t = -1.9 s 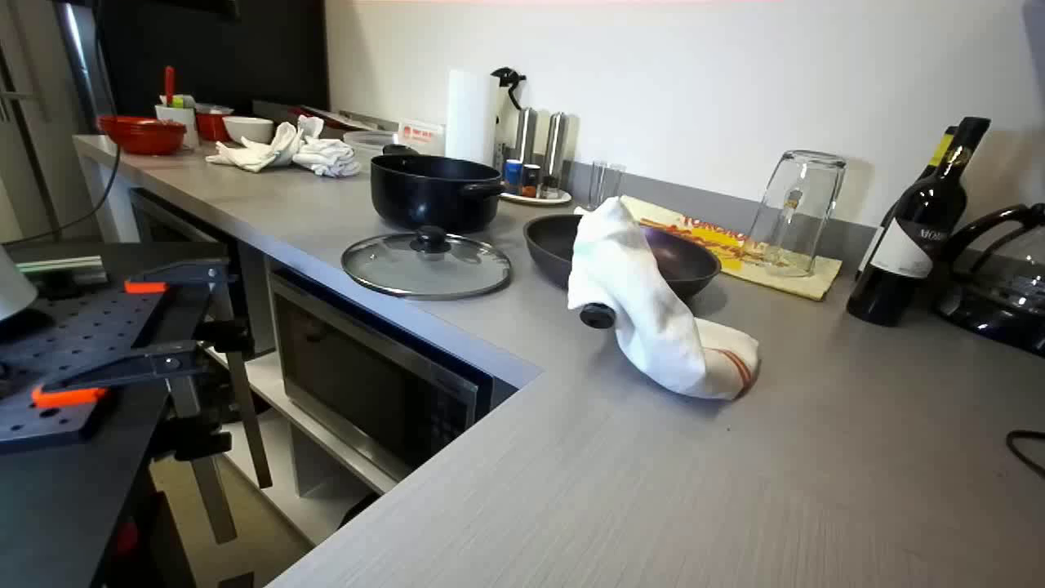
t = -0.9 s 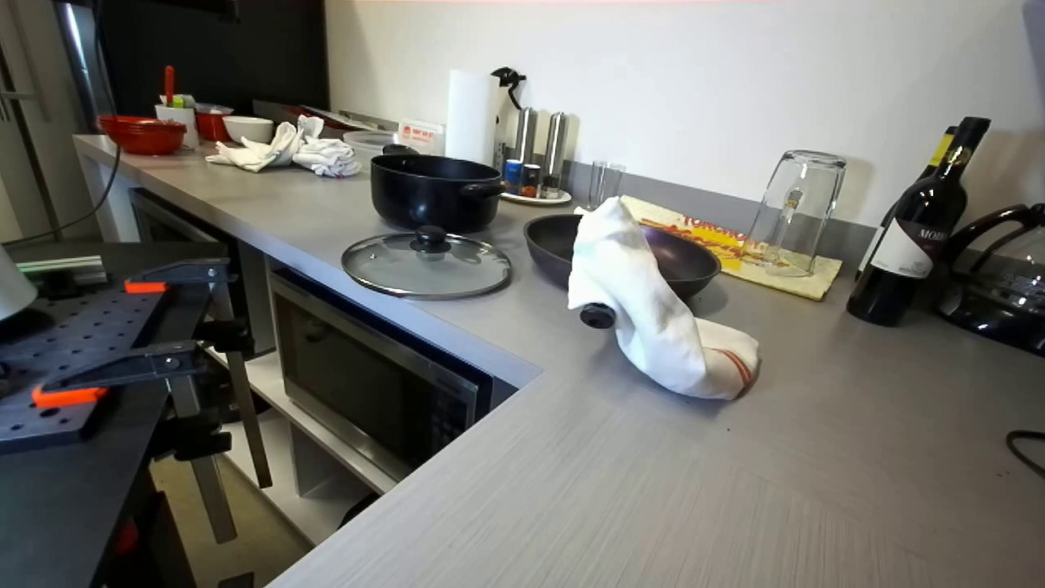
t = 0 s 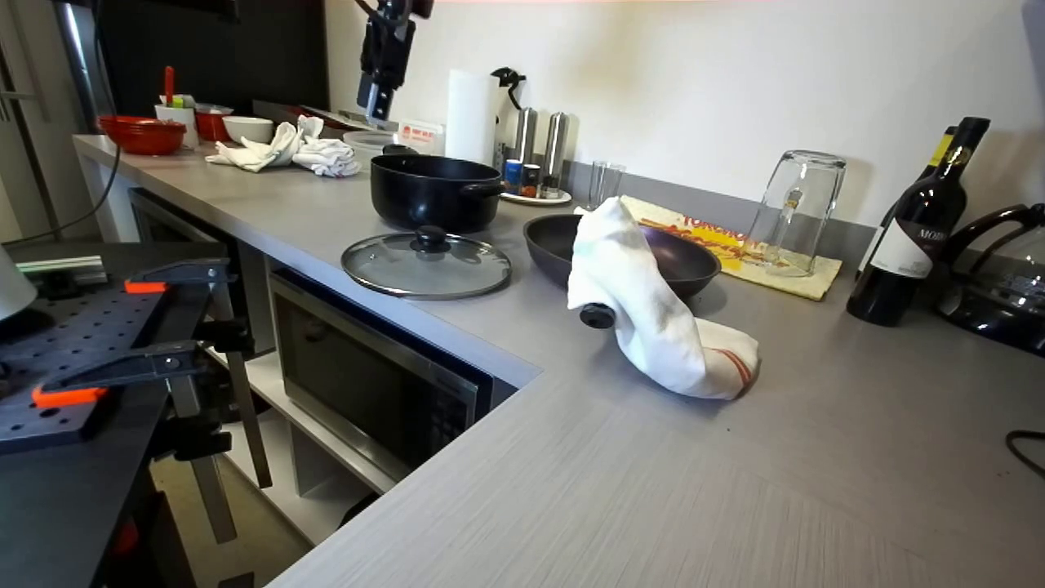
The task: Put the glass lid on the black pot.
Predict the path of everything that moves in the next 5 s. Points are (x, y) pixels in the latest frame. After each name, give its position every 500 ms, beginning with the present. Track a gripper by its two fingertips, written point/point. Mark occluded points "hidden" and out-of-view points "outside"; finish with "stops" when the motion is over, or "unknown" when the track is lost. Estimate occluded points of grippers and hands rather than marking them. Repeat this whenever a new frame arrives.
glass lid with black knob: (426, 263) (426, 263) (426, 263) (426, 263) (426, 263) (426, 263) (426, 263) (426, 263) (426, 263) (412, 242) (401, 211)
gripper: (376, 123)/(366, 110) (422, 186)/(409, 168) (430, 221)/(417, 201) (433, 236)/(419, 215) (438, 249)/(424, 227) (430, 254)/(417, 231) (435, 248)/(422, 225) (430, 249)/(423, 235) (430, 248)/(423, 235) (416, 232)/(410, 220) (404, 191)/(399, 182)

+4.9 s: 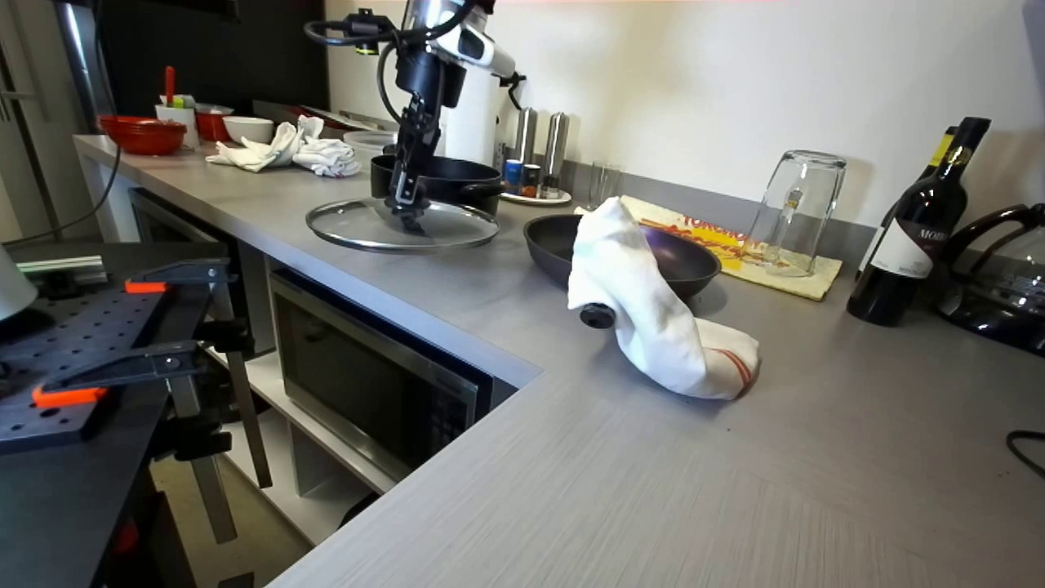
glass lid with black knob: (402, 222) (400, 181) (404, 159) (411, 143) (422, 144) (430, 149) stops
gripper: (405, 203)/(400, 193) (401, 160)/(396, 153) (403, 136)/(395, 132) (413, 122)/(403, 121) (425, 128)/(414, 126) (434, 134)/(422, 132) stops

